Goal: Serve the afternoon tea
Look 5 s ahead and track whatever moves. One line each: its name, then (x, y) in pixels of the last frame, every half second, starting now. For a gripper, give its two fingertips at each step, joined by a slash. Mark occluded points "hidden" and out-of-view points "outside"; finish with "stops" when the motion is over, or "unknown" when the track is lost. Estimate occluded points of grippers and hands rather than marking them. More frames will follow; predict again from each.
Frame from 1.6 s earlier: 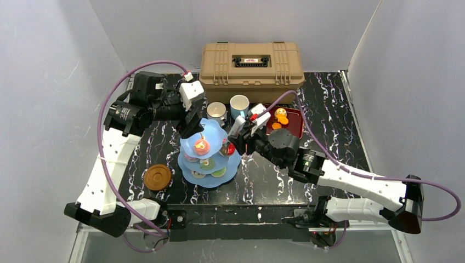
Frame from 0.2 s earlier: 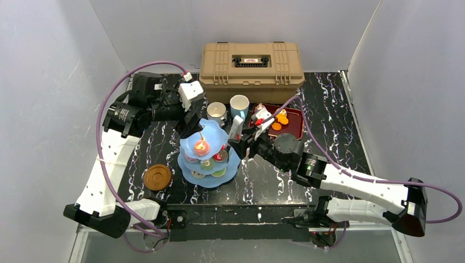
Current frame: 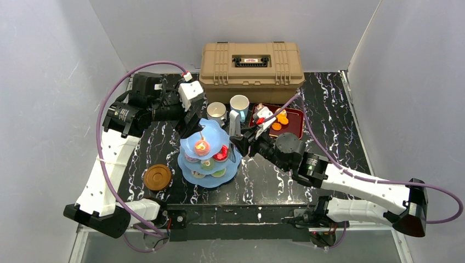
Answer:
metal tongs with white handle: (234, 134) (259, 118) (284, 103) (289, 101) (294, 100) (293, 100) (293, 99) (292, 99) (291, 98) (289, 101) (287, 103)
robot's left gripper: (193, 107)/(202, 128) (193, 107)/(202, 128) (193, 107)/(202, 127) (192, 107)/(201, 127) (189, 105)/(200, 127) (177, 97)/(195, 115) (170, 94)/(190, 108) (164, 92)/(185, 104) (161, 90)/(182, 100) stops
robot's right gripper: (230, 137)/(239, 130) (247, 123)/(254, 118) (281, 102)/(289, 101) (290, 99)/(297, 99) (292, 97)/(299, 98) (291, 99)/(300, 100) (289, 99)/(298, 100) (288, 99)/(296, 99) (289, 98)/(296, 98) (285, 105)/(292, 105) (286, 104)/(292, 104)

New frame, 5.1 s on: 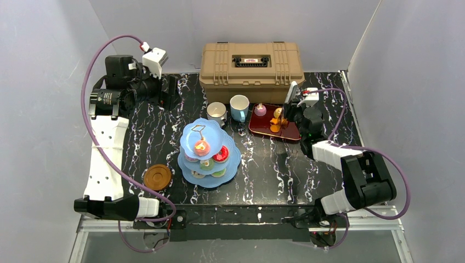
metal tongs with white handle: (287, 104) (286, 103) (285, 102) (286, 101) (287, 98) (286, 92) (286, 87) (288, 89) (281, 94) stops
robot's left gripper: (160, 89)/(181, 99) (161, 89)/(181, 99) (160, 88)/(181, 99) (161, 88)/(181, 99) (163, 88)/(182, 99) (218, 90)/(226, 114) (266, 91)/(272, 114) (270, 91)/(272, 96) (268, 93)/(270, 99) stops
robot's right gripper: (285, 103)/(293, 103) (283, 101)/(294, 101) (283, 101)/(292, 102) (285, 97)/(293, 97) (284, 98)/(292, 98) (279, 93)/(286, 93) (279, 92)/(283, 92) (279, 91)/(282, 91) (276, 88)/(284, 90) (272, 88)/(278, 89) (272, 89)/(277, 90)

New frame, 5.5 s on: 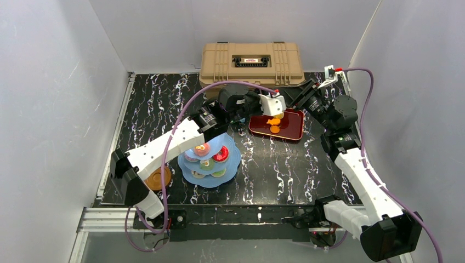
metal tongs with white handle: (277, 94) (278, 96) (288, 106) (291, 106) (291, 106) (289, 106) (287, 106) (286, 106) (285, 101) stops
robot's left gripper: (265, 93)/(266, 99) (266, 87)/(270, 114) (239, 75)/(252, 101) (207, 78)/(226, 102) (205, 80)/(223, 103) stops
robot's right gripper: (274, 87)/(277, 87) (274, 91)/(279, 91) (284, 99)/(292, 98) (289, 100)/(297, 100) (289, 98)/(296, 98) (286, 99)/(296, 99) (285, 98)/(296, 98) (285, 98)/(293, 98) (284, 93)/(294, 93) (282, 91)/(292, 91) (281, 91)/(290, 91)

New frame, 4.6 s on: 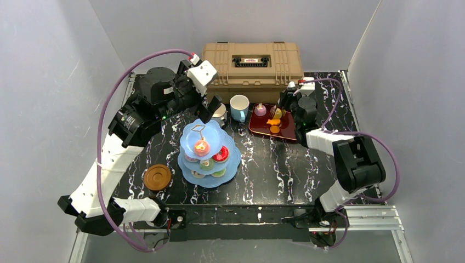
metal tongs with white handle: (283, 100) (284, 97) (285, 94) (273, 98) (250, 115) (250, 114) (250, 113) (254, 131) (248, 136) (244, 139) (243, 140)
yellow cupcake: (276, 113) (277, 109) (278, 106) (263, 110) (238, 129) (238, 127) (238, 124) (246, 144) (239, 151) (235, 154) (233, 156)
robot's right gripper: (282, 92)/(291, 92) (281, 92)/(290, 91) (284, 85)/(293, 84) (272, 89)/(282, 87) (246, 107)/(254, 103) (235, 111)/(242, 106) (246, 105)/(254, 100) (250, 124)/(258, 119) (244, 129)/(251, 125) (239, 130)/(246, 126) (239, 133)/(245, 129)

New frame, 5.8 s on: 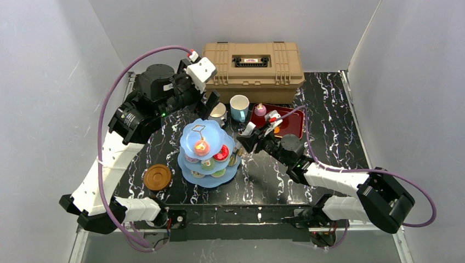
metal tongs with white handle: (242, 143) (245, 141) (256, 131) (269, 119) (275, 107) (280, 97) (275, 98) (271, 97) stops
robot's left gripper: (201, 80)/(219, 100) (201, 79)/(219, 99) (201, 78)/(219, 98) (201, 78)/(219, 98) (201, 79)/(219, 100) (201, 82)/(218, 102) (201, 82)/(218, 103) (201, 82)/(218, 102) (201, 82)/(218, 102) (200, 82)/(217, 102) (203, 93)/(218, 113)
robot's right gripper: (237, 136)/(244, 131) (238, 135)/(245, 131) (242, 133)/(249, 128) (266, 113)/(273, 111) (278, 95)/(286, 95) (276, 91)/(283, 91) (273, 90)/(280, 89) (271, 90)/(280, 88) (269, 86)/(276, 85) (261, 86)/(269, 84) (264, 86)/(272, 84)

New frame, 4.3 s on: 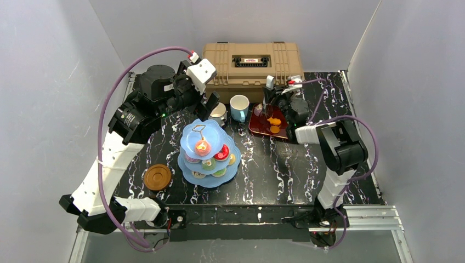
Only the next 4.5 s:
metal tongs with white handle: (267, 96) (264, 97) (276, 96) (279, 93) (283, 90) (280, 91) (276, 94) (271, 99) (270, 104) (272, 104)
robot's left gripper: (201, 82)/(218, 102) (200, 85)/(216, 105) (222, 97)/(232, 115) (267, 92)/(275, 111) (274, 91)/(278, 101) (271, 93)/(273, 98) (266, 94)/(268, 99) (262, 90)/(271, 115) (232, 75)/(249, 98) (220, 78)/(237, 102)
robot's right gripper: (264, 86)/(272, 84) (262, 87)/(270, 85) (275, 82)/(283, 80) (285, 82)/(292, 80) (281, 84)/(287, 83) (275, 84)/(285, 85) (267, 91)/(275, 91) (271, 92)/(277, 92) (274, 103)/(280, 102) (272, 101)/(281, 100)

